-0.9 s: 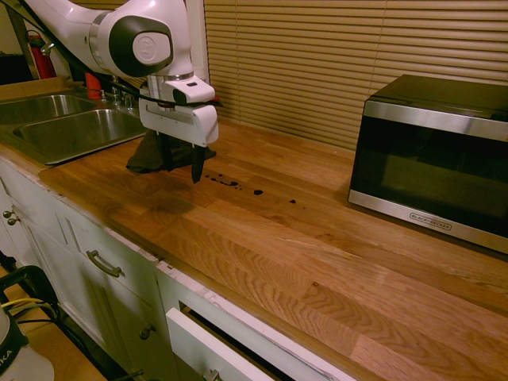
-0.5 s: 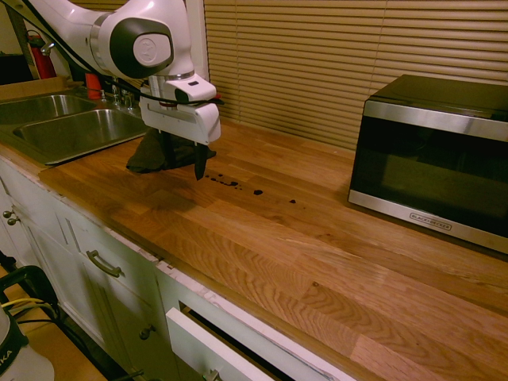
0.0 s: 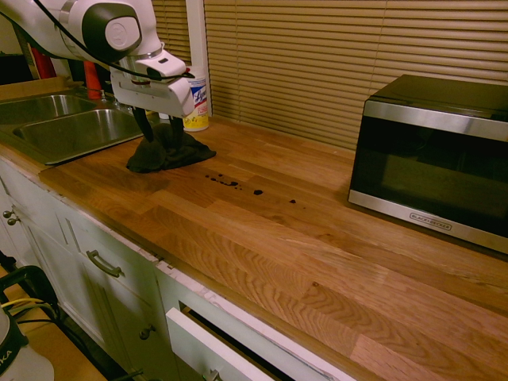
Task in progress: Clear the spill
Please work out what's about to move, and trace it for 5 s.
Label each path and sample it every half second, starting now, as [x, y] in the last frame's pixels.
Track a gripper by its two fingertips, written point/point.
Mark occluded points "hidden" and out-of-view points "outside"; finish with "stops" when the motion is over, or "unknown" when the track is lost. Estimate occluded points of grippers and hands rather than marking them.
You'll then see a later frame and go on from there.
dark cloth: [169, 150] [169, 150] [169, 150] [169, 150] [169, 150] [169, 151] [174, 152] [194, 157] [213, 167] [229, 176] [236, 179]
robot gripper: [151, 142]/[178, 148] [139, 130]/[166, 134] [142, 138]/[168, 139] [145, 145]/[169, 144] [150, 145]/[164, 144] [160, 145]/[165, 145] [171, 147]/[175, 148] [191, 154]/[195, 155] [211, 165]/[215, 166] [225, 173]/[229, 174] [227, 174]/[231, 176]

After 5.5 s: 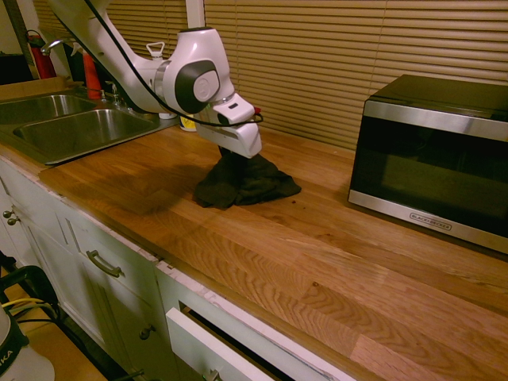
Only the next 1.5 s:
dark cloth: [244, 183] [215, 172] [187, 161] [164, 152]
robot gripper: [229, 176]/[233, 178] [203, 166]/[207, 167] [177, 155]/[181, 156] [156, 147]/[160, 148]

